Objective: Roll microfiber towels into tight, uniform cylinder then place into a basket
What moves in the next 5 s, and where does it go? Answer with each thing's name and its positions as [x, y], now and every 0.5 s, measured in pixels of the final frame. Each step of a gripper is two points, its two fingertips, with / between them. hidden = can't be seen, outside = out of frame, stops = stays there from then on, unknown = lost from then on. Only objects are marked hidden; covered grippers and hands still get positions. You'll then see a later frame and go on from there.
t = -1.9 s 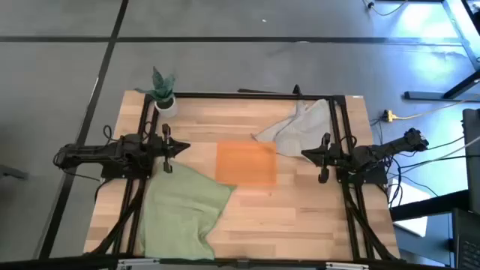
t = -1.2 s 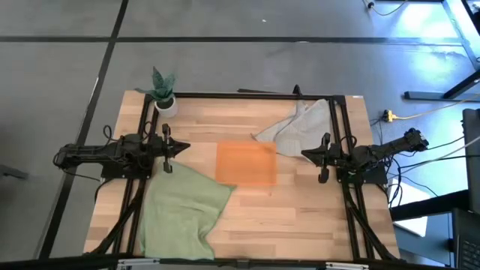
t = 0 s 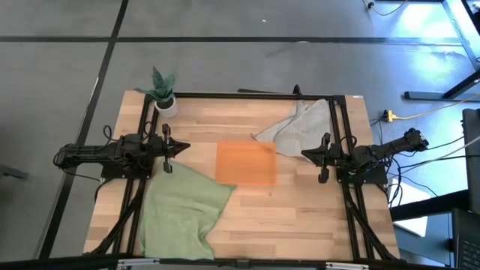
robot's left gripper: [190, 146]/[190, 146] [178, 138]/[178, 138] [192, 134]/[192, 134] [185, 150]/[185, 150] [181, 153]/[181, 153] [181, 153]/[181, 153] [177, 154]/[177, 154] [169, 156]/[171, 157] [168, 159]/[171, 161] [170, 165]/[174, 166] [167, 164]/[170, 165]

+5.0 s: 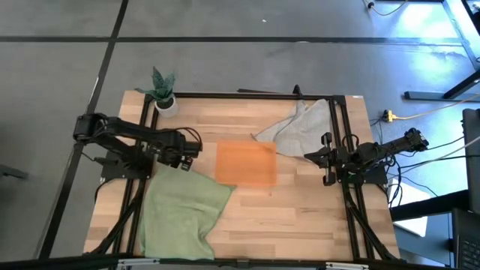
robot's left gripper: [167, 164]/[170, 165] [172, 163]/[175, 164] [172, 161]/[175, 163] [170, 147]/[173, 148] [175, 137]/[178, 138] [181, 149]/[184, 151] [180, 166]/[182, 169] [181, 171]/[183, 174] stops
robot's right gripper: [304, 156]/[304, 156] [304, 156]/[304, 156] [304, 155]/[304, 155] [304, 154]/[304, 154] [305, 152]/[305, 152] [301, 151]/[301, 151] [268, 178]/[268, 178] [239, 202]/[239, 202] [215, 191]/[215, 190] [224, 200]/[223, 198] [232, 190]/[232, 188]

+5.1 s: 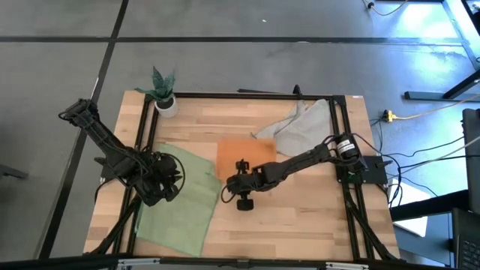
green microfiber towel: [179, 200] [180, 199] [180, 199] [180, 199] [180, 199] [180, 199] [180, 199] [181, 199] [184, 200] [193, 199] [203, 197]
orange plastic basket: [247, 160] [247, 150] [247, 143] [247, 137] stops
robot's right gripper: [233, 186]/[233, 185] [239, 174]/[239, 172] [256, 169]/[256, 168] [254, 160]/[254, 159] [229, 183]/[229, 182] [226, 183]/[226, 182] [220, 185]/[220, 180] [219, 186]/[219, 181] [232, 185]/[232, 181] [246, 184]/[246, 180] [253, 183]/[253, 179]

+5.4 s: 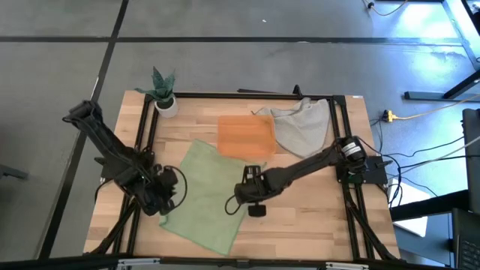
robot's left gripper: [174, 191]/[175, 195] [165, 214]/[167, 218] [161, 220]/[163, 223] [158, 222]/[160, 225] [160, 222]/[162, 226] [164, 221]/[166, 225] [161, 221]/[163, 225] [161, 221]/[162, 223] [160, 221]/[160, 221] [164, 217]/[164, 217] [179, 202]/[179, 202]
robot's right gripper: [248, 195]/[247, 190] [247, 205]/[246, 200] [245, 209]/[244, 204] [240, 209]/[239, 204] [240, 209]/[239, 204] [240, 209]/[239, 204] [240, 209]/[239, 204] [240, 209]/[238, 204] [240, 209]/[238, 204] [240, 209]/[239, 204] [249, 206]/[248, 201]

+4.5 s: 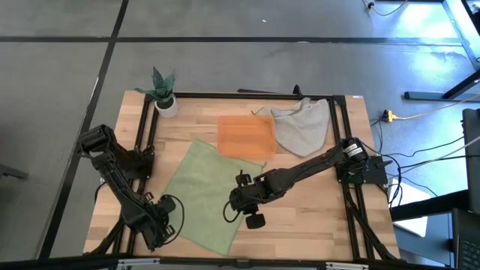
green microfiber towel: [211, 196] [213, 195] [221, 189] [222, 183] [222, 179] [221, 178] [221, 178] [221, 177] [222, 175] [222, 172] [222, 170]
robot's left gripper: [164, 217]/[164, 217] [179, 202]/[179, 202] [193, 171]/[193, 171] [196, 148]/[196, 148] [195, 142]/[195, 142] [196, 143]/[196, 143] [196, 145]/[196, 145] [196, 145]/[196, 145] [195, 147]/[195, 147] [193, 144]/[193, 144] [193, 138]/[193, 138]
robot's right gripper: [240, 209]/[239, 204] [249, 206]/[248, 201] [257, 203]/[256, 199] [260, 202]/[259, 198] [254, 203]/[253, 198] [248, 207]/[246, 200] [247, 202]/[246, 195] [246, 202]/[245, 196] [246, 200]/[246, 199] [253, 180]/[253, 180] [261, 167]/[261, 167]

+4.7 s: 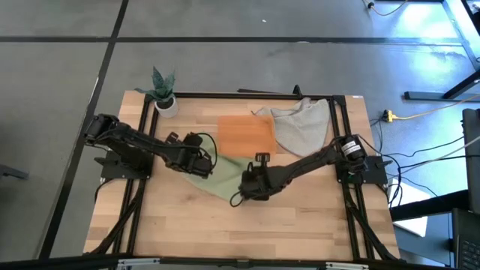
green microfiber towel: [222, 171] [222, 170] [221, 170] [221, 169] [221, 169] [221, 169] [218, 171] [210, 178] [205, 178] stops
robot's left gripper: [193, 142]/[193, 142] [193, 138]/[193, 138] [193, 139]/[193, 139] [191, 138]/[193, 140] [191, 144]/[194, 146] [198, 164]/[200, 166] [197, 172]/[199, 175] [186, 179]/[187, 182] [186, 177]/[187, 181] [186, 183]/[187, 187] [181, 187]/[183, 190]
robot's right gripper: [257, 169]/[257, 169] [262, 168]/[262, 167] [261, 171]/[262, 165] [261, 172]/[262, 163] [256, 171]/[258, 162] [245, 192]/[245, 183] [249, 199]/[248, 190] [248, 210]/[247, 200] [239, 194]/[238, 185] [240, 176]/[241, 167] [246, 185]/[247, 177]

